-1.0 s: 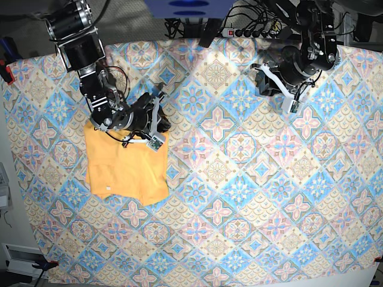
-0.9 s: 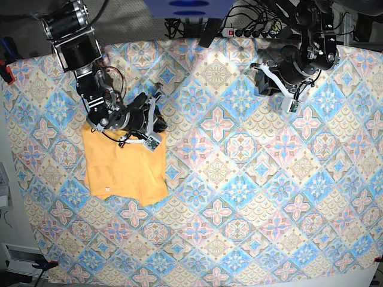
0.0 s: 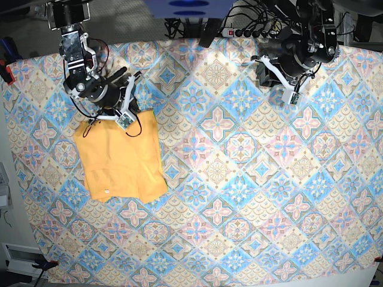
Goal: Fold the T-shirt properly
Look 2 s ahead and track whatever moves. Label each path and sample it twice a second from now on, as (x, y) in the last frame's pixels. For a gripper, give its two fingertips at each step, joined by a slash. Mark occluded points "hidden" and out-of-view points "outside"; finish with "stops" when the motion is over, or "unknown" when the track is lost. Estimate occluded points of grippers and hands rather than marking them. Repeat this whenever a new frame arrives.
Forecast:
robot's left gripper: (262, 76)/(259, 76) (261, 52)/(258, 51) (267, 25)/(265, 24) outside outside
robot's right gripper: (131, 107)/(130, 109) (107, 64)/(106, 65) (94, 36)/(93, 37) (103, 1)/(101, 1) outside

